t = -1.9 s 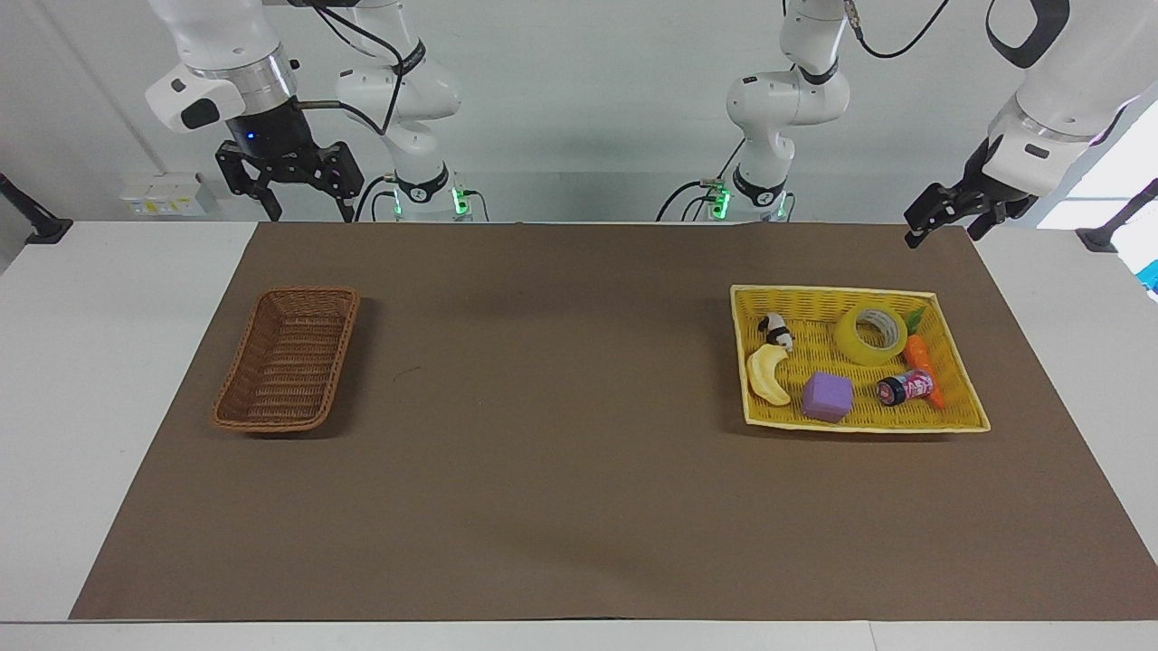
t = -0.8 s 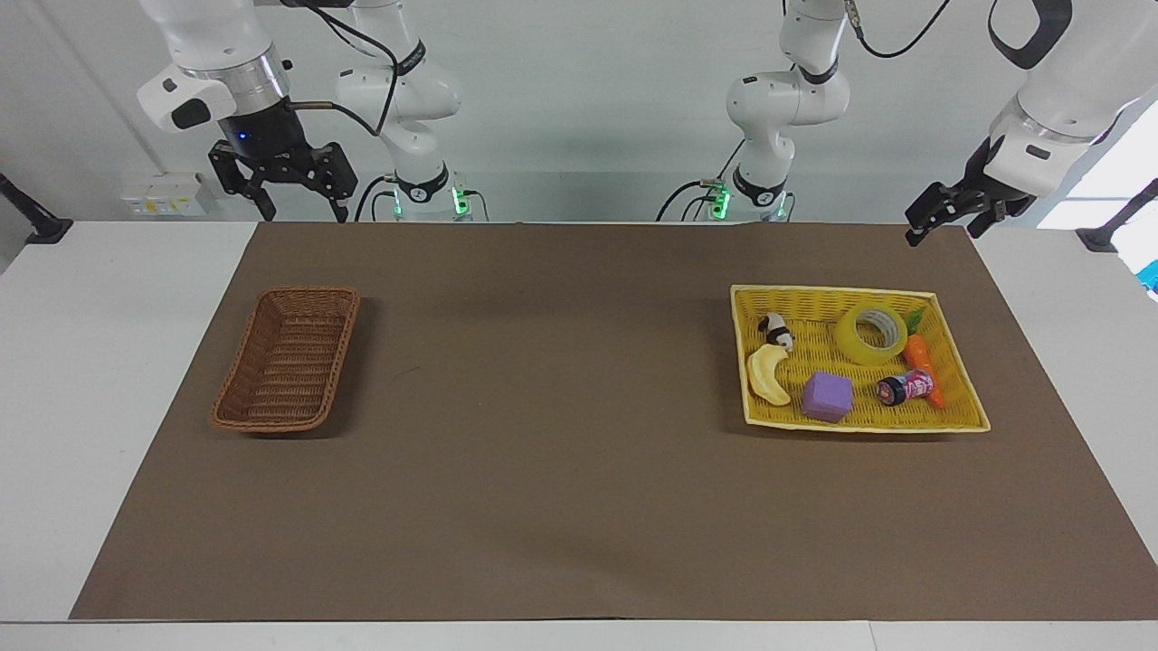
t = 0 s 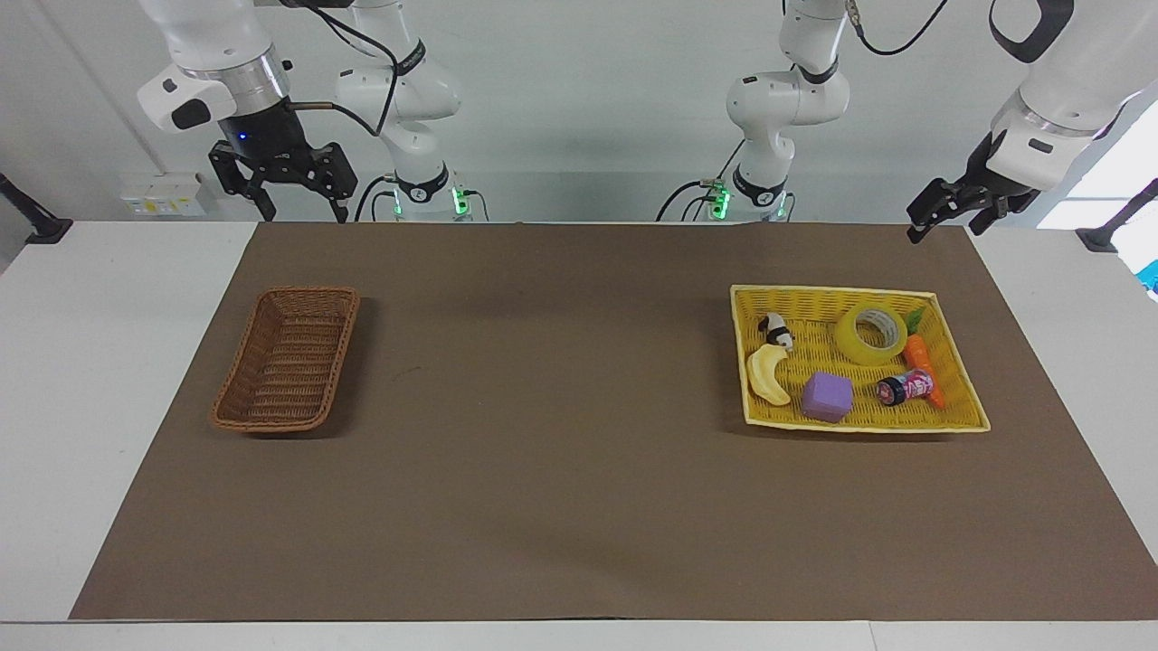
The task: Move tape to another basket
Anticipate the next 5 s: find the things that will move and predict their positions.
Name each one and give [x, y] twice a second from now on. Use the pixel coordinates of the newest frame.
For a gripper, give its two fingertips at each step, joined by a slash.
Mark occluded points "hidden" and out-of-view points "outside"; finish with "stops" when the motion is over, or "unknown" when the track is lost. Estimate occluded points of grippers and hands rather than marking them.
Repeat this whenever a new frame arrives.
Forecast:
robot's left gripper: [917, 237]/[975, 229] [910, 241]/[967, 235] [904, 258]/[960, 257] [901, 281]/[954, 282] [888, 303]/[937, 303] [875, 327]/[902, 327] [875, 330]/[900, 330] [882, 337]/[907, 336] [885, 341]/[911, 339] [884, 343]/[911, 340] [879, 346]/[897, 343]

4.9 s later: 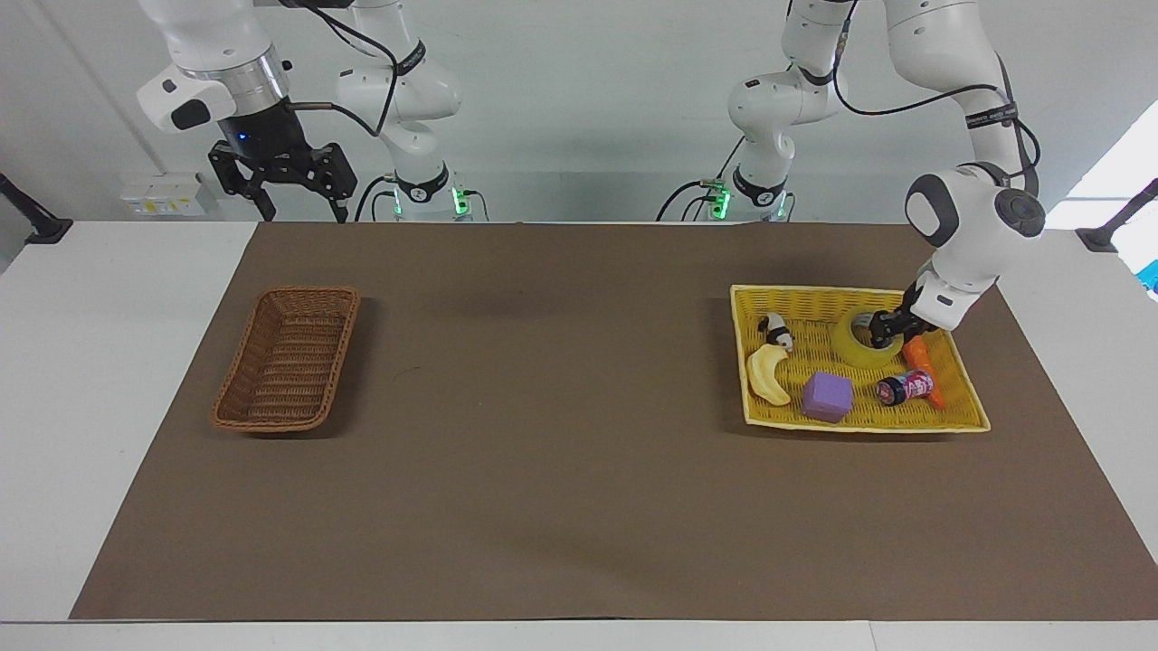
yellow tape roll: [867, 336] [863, 349] [863, 349] [893, 323] [908, 296] [865, 275] [796, 277] [722, 275] [662, 274] [623, 272] [610, 271]
robot's left gripper: [877, 346]/[899, 342] [882, 346]/[892, 344] [884, 346]/[894, 344] [917, 334]/[928, 333] [941, 288]/[953, 286] [891, 273]/[904, 271] [821, 274]/[832, 272] [733, 277]/[744, 277] [661, 276]/[672, 278] [642, 276]/[653, 279] [631, 278]/[642, 281]
robot's right gripper: [273, 215]/[341, 217] [273, 215]/[341, 217] [271, 211]/[339, 213] [272, 206]/[340, 208] [298, 216]/[362, 214] [359, 244]/[414, 233] [450, 271]/[496, 256] [561, 291]/[601, 275] [599, 287]/[637, 270] [589, 295]/[628, 272] [599, 291]/[625, 275]

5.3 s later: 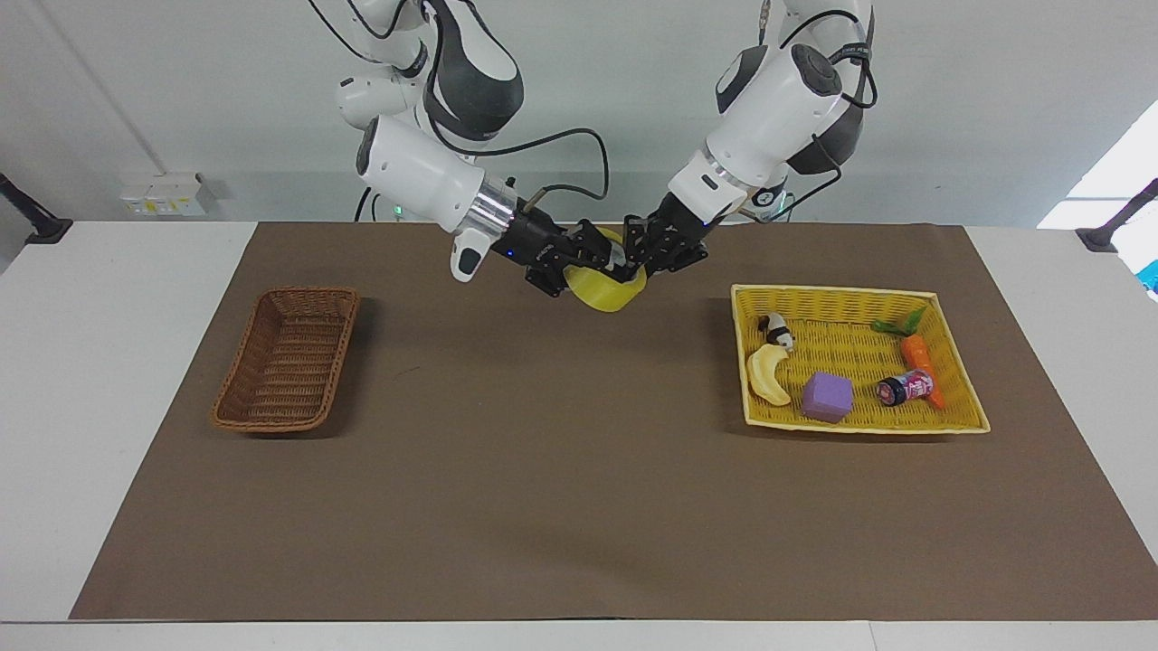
yellow tape roll: [604, 271] [580, 307] [540, 320] [436, 345] [322, 352] [256, 354] [259, 368] [281, 369] [295, 364] [301, 360] [304, 359]
robot's left gripper: [627, 278]/[639, 281] [619, 267]/[667, 281] [688, 275]/[732, 281] [795, 274]/[842, 269] [865, 255]/[918, 248] [877, 238]/[934, 232] [889, 239]/[944, 230] stops
robot's right gripper: [600, 289]/[621, 277] [606, 290]/[608, 290] [579, 306]/[579, 306] [442, 345]/[442, 345] [320, 343]/[321, 343] [270, 350]/[272, 350] [276, 357]/[281, 355] [291, 360]/[302, 357] [278, 362]/[325, 348] [280, 354]/[334, 343] [308, 342]/[365, 344]

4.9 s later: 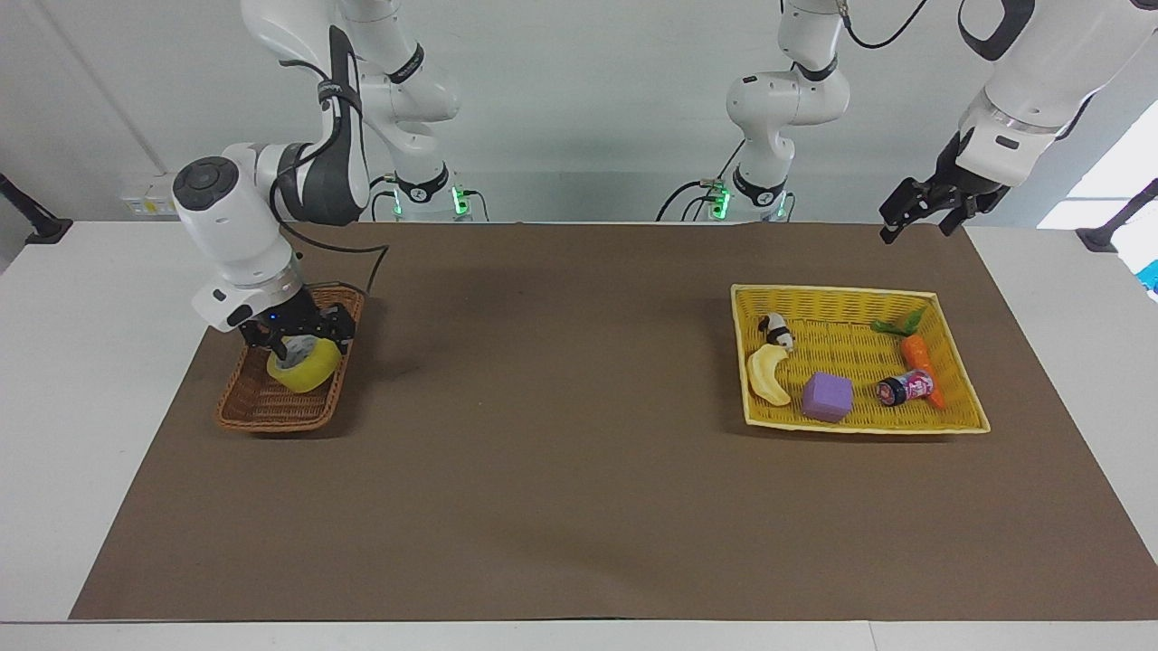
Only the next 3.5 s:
robot's right gripper: [298, 350]/[355, 349] [327, 303]/[386, 309] [298, 220]/[362, 229] [281, 189]/[348, 196] [281, 197]/[347, 203] stops

